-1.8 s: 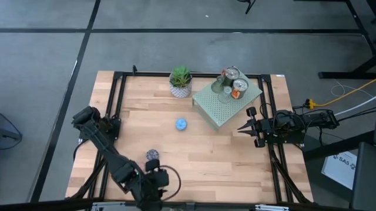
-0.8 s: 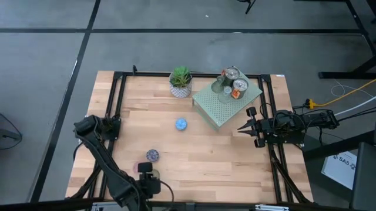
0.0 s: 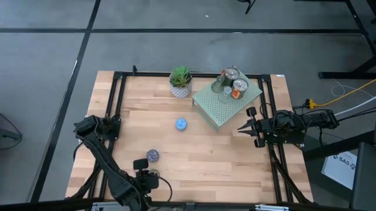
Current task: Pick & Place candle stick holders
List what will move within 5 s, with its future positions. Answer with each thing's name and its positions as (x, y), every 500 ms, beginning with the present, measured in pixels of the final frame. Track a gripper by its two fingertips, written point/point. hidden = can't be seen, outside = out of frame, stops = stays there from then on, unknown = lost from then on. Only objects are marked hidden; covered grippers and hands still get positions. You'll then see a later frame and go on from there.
green glass candlestick holder: (154, 176) (154, 176) hidden hidden hidden hidden (196, 149) (214, 134) (223, 117) (218, 103) (212, 100)
robot's left gripper: (151, 177)/(152, 181) (151, 177)/(152, 181) (152, 176)/(153, 180) (153, 176)/(154, 178) (157, 173)/(158, 174) (174, 161)/(175, 162) (192, 147)/(192, 148) (210, 130)/(210, 131) (221, 114)/(221, 115) (211, 102)/(212, 103) (207, 98)/(207, 99)

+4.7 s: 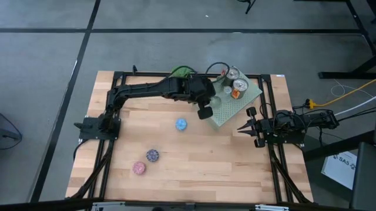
green glass candlestick holder: (214, 100) (211, 99) (209, 98) (209, 97) (205, 97) stops
robot's left gripper: (209, 98)/(210, 99) (207, 98)/(207, 99) (206, 94)/(206, 95) (205, 94)/(205, 96) (206, 93)/(206, 96) (215, 88)/(214, 93) (207, 108)/(206, 112) (205, 125)/(204, 126) (201, 127)/(201, 127) (183, 121)/(183, 121) (173, 113)/(173, 113)

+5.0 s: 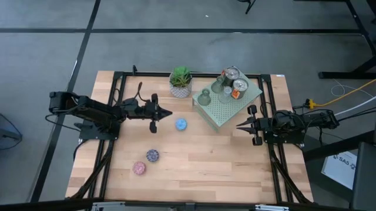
robot's left gripper: (173, 113)/(173, 113) (168, 115)/(168, 115) (159, 113)/(159, 113) (155, 115)/(155, 115) (155, 118)/(155, 119) stops
robot's right gripper: (236, 128)/(236, 126) (236, 127)/(236, 126) (236, 127)/(236, 126) (236, 127)/(236, 126) (238, 126)/(237, 125) (239, 125)/(239, 124) (239, 122)/(239, 121) (240, 124)/(239, 123) (228, 120)/(227, 119) (237, 91)/(238, 90) (236, 106)/(236, 105)

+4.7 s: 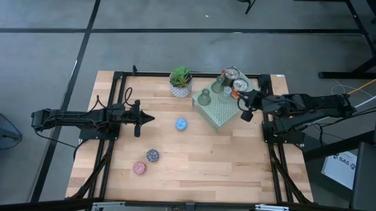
robot's right gripper: (238, 94)/(239, 93) (236, 106)/(236, 105) (236, 106)/(236, 103) (236, 101)/(239, 94) (237, 98)/(239, 94) (240, 93)/(242, 90) (238, 93)/(240, 90) (231, 100)/(232, 97) (219, 110)/(219, 106) (210, 103)/(210, 98) (207, 98)/(207, 93)

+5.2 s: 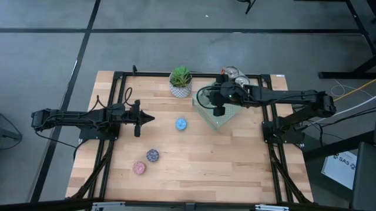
green glass candlestick holder: (204, 97) (204, 97) (204, 97) (207, 98) (212, 100) (224, 103) (233, 103) (234, 103) stops
robot's right gripper: (207, 95)/(208, 90) (205, 98)/(205, 93) (206, 98)/(206, 95) (208, 95)/(208, 94) (211, 99)/(211, 99) (226, 99)/(226, 99) (236, 101)/(236, 101) (239, 99)/(239, 99) (239, 99)/(239, 98) (236, 100)/(237, 96) (228, 110)/(229, 102)

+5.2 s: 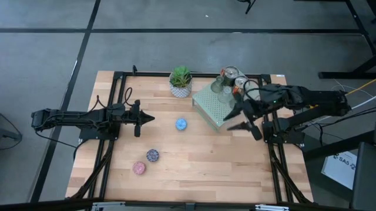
robot's right gripper: (227, 129)/(224, 121) (220, 138)/(215, 130) (214, 130)/(211, 121) (211, 118)/(209, 110) (211, 125)/(208, 116) (204, 126)/(202, 117) (207, 137)/(203, 130) (205, 149)/(200, 142) (202, 166)/(197, 159) (193, 171)/(190, 164) (195, 173)/(192, 167)

